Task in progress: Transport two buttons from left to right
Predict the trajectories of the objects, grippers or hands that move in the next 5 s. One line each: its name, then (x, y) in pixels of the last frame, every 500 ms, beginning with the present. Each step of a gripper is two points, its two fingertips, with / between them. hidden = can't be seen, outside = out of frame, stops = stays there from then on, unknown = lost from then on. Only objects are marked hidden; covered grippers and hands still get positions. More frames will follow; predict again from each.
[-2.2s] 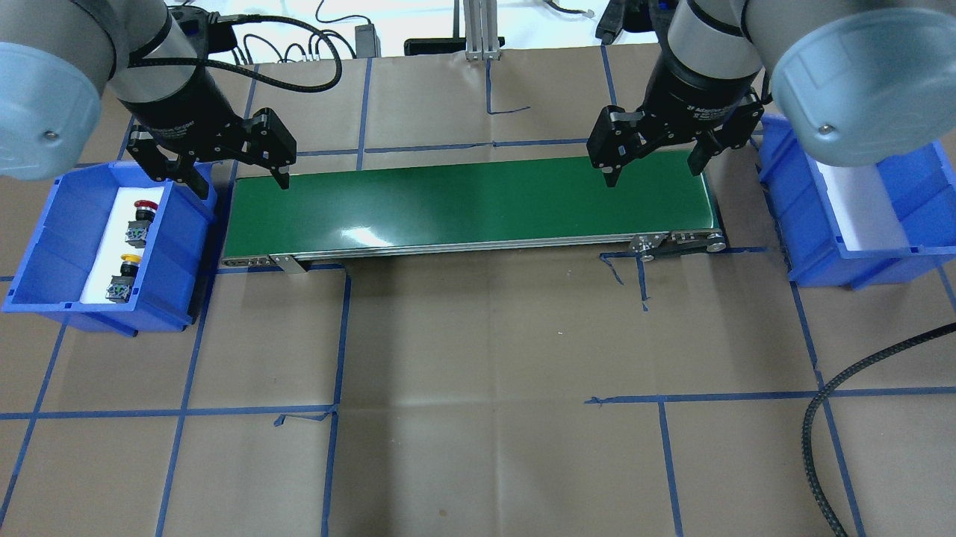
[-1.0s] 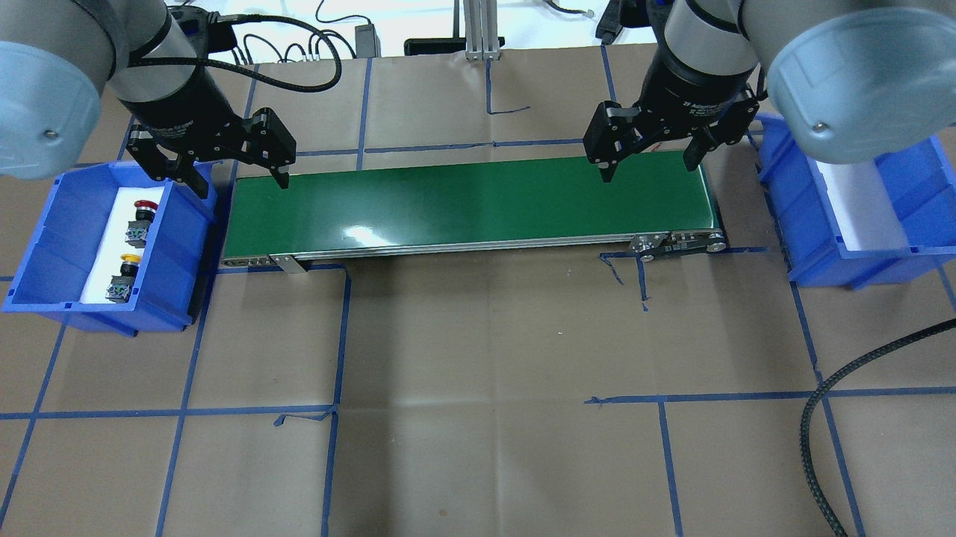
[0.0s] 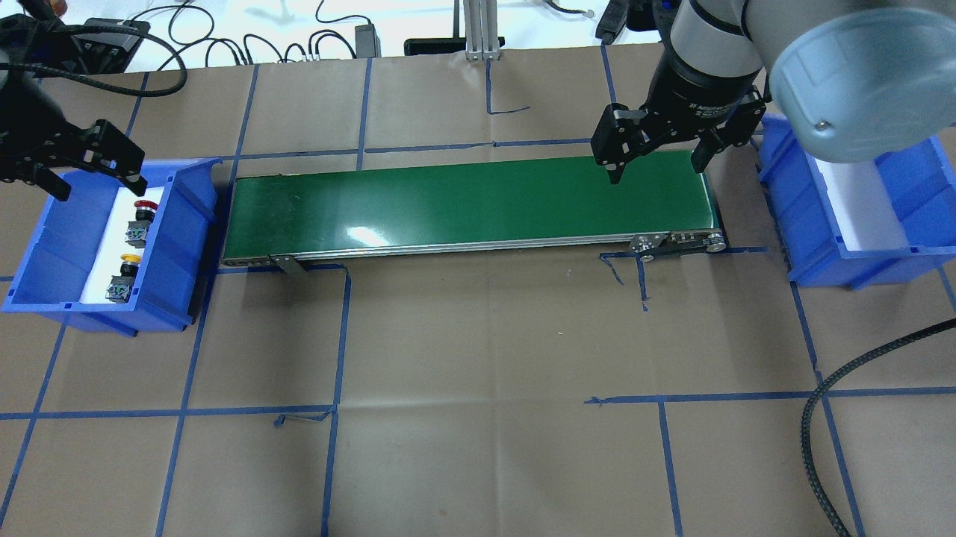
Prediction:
yellow-capped push button: (124, 277) (124, 277) (124, 277) (124, 277) (124, 277) (124, 277) (124, 277) (124, 277) (123, 277) (119, 276) (101, 268)
robot's left gripper: (73, 194)/(144, 189) outside/(47, 218) outside/(44, 223) (10, 228)/(70, 224) (41, 241)/(98, 238) (72, 251)/(124, 248) (92, 263)/(141, 259) (107, 277)/(155, 274) (107, 279)/(154, 276) (122, 283)/(148, 282) (103, 271)/(125, 269)

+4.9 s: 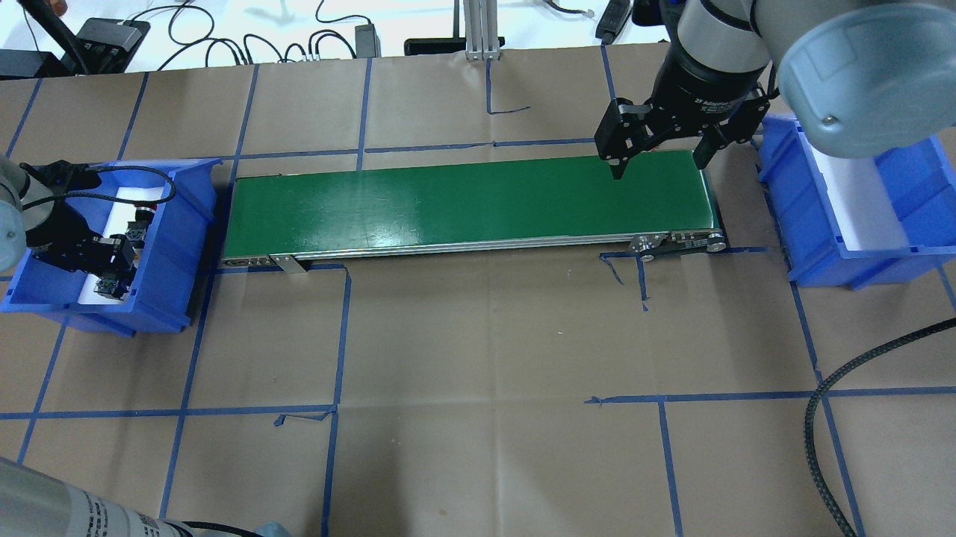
yellow-capped push button: (113, 274) (71, 252) (81, 224) (143, 192) (238, 189) (305, 197) (319, 205) (332, 207) (346, 207) (358, 206) (371, 205)
robot's left gripper: (114, 278)/(136, 276) (67, 254)/(91, 252) (39, 234)/(65, 232) (123, 195)/(150, 191) (229, 189)/(254, 185) (305, 199)/(327, 196) (311, 206)/(333, 205) (282, 195)/(331, 191) (212, 170)/(272, 163) (127, 163)/(190, 158) (33, 191)/(94, 188)

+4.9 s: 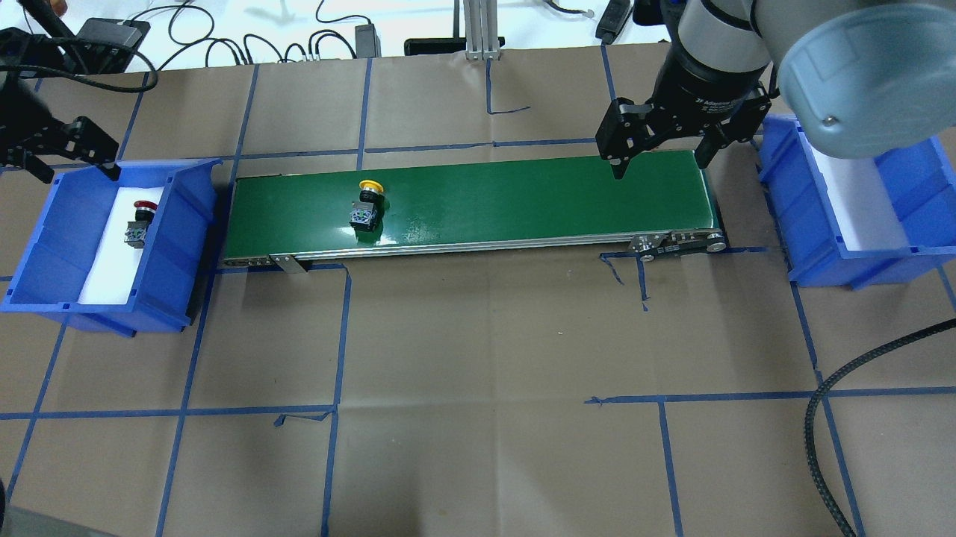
yellow-capped push button: (367, 206) (380, 204) (393, 204) (405, 203) (418, 202) (430, 201) (443, 201) (456, 200) (468, 199) (481, 199) (494, 198)
red-capped push button: (140, 224) (140, 224) (140, 224) (140, 224) (140, 224) (129, 218) (110, 208) (91, 198) (121, 189) (178, 182) (228, 180)
robot's left gripper: (53, 179)/(114, 176) (41, 215)/(99, 212) (80, 236)/(133, 233) (111, 232)/(161, 231) (115, 225)/(163, 224) (132, 224)/(154, 224) (121, 218)/(144, 217) (82, 198)/(106, 197) (71, 188)/(97, 187) (149, 176)/(176, 174) (218, 182)/(244, 178)

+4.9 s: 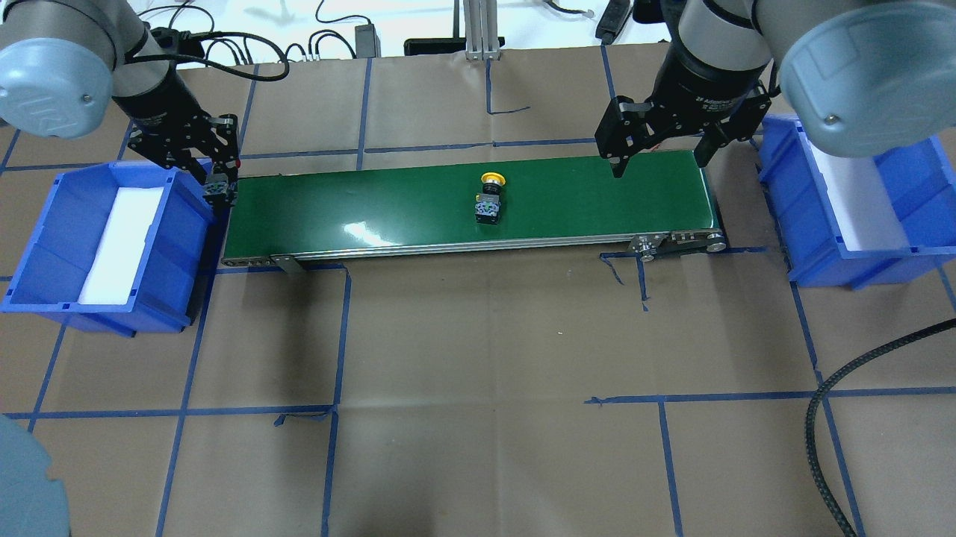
yellow-capped push button: (490, 198) (503, 198) (517, 196) (530, 195) (544, 195) (557, 194) (570, 193) (584, 192) (597, 191) (610, 190) (623, 189)
red-capped push button: (220, 178) (248, 188) (270, 195) (275, 199) (285, 201) (298, 200) (312, 199) (325, 198) (337, 197) (350, 197) (363, 197)
robot's left gripper: (206, 179)/(232, 175) (241, 187)/(265, 183) (259, 196)/(282, 193) (258, 195)/(281, 191) (230, 179)/(282, 171) (205, 161)/(267, 152) (207, 164)/(277, 159) (207, 180)/(279, 177) (216, 184)/(288, 181) stops
robot's right gripper: (618, 170)/(694, 161) (619, 170)/(695, 161) (619, 170)/(696, 161) (619, 170)/(695, 161) (619, 170)/(695, 161) (619, 170)/(695, 162) (617, 169)/(693, 161) (607, 145)/(678, 137) (599, 153)/(661, 145) (598, 179)/(654, 175) (593, 197)/(646, 194)

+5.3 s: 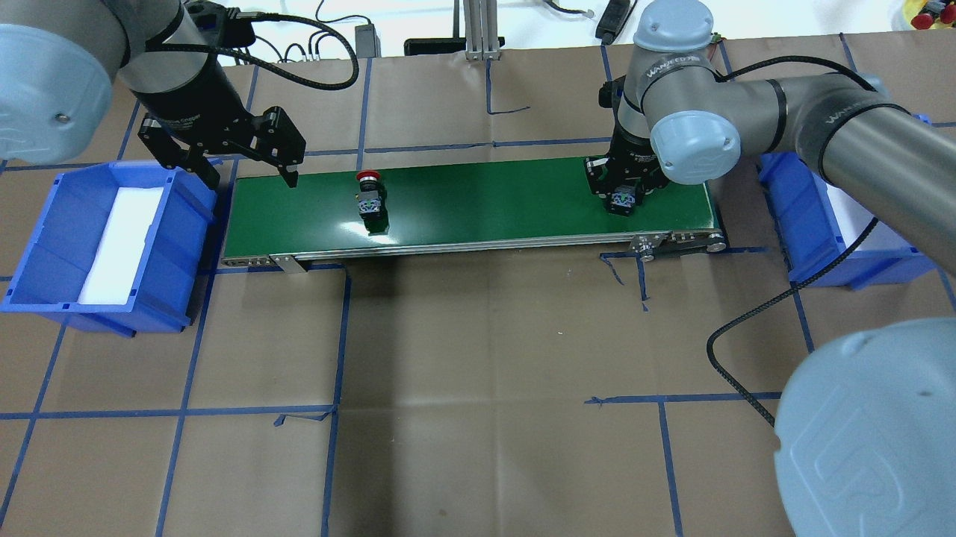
yellow-capped push button: (623, 189) (676, 146) (776, 119) (875, 131) (867, 176) (859, 216) (854, 227) stops
red-capped push button: (370, 195) (383, 195) (396, 193) (409, 192) (421, 192) (434, 191) (447, 190) (459, 189) (471, 188) (482, 188) (495, 186)
robot's right gripper: (603, 201)/(640, 198) (644, 160)/(671, 158) (783, 102)/(812, 100) (856, 136)/(884, 133) (852, 189)/(878, 186) (844, 229)/(868, 227) (837, 243)/(861, 242) (833, 233)/(883, 230) (872, 187)/(935, 185) (864, 132)/(938, 130) (740, 106)/(815, 105)

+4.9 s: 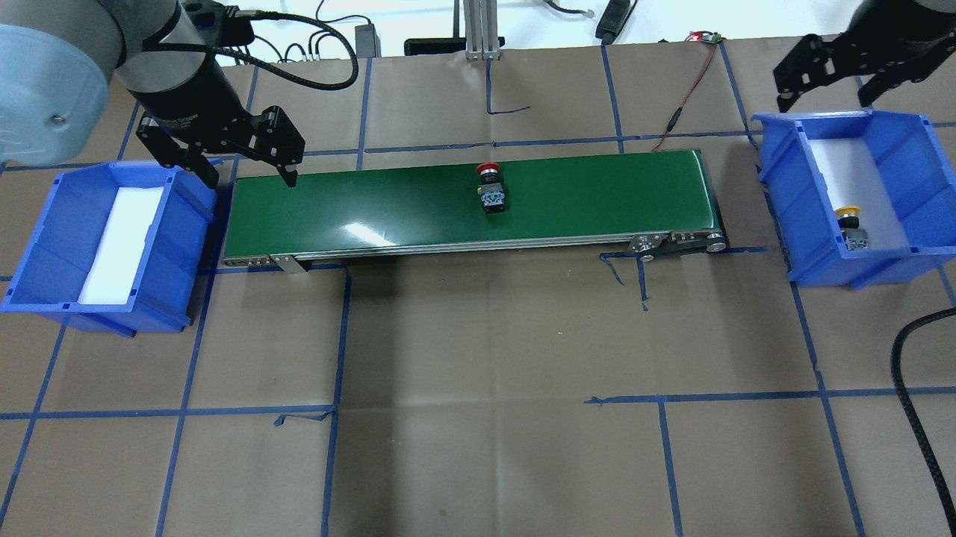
red-capped push button: (491, 186) (503, 186) (515, 185) (526, 185) (538, 185) (550, 183) (561, 183) (573, 182) (584, 182) (595, 181) (609, 179)
robot's right gripper: (784, 106)/(859, 101) (665, 120)/(739, 121) (647, 133)/(719, 134) (645, 138)/(716, 138) (645, 139)/(716, 139) (637, 147)/(705, 147) (611, 155)/(674, 156) (575, 163)/(632, 163) (571, 178)/(626, 178) (573, 191)/(626, 192) (590, 196)/(627, 197)

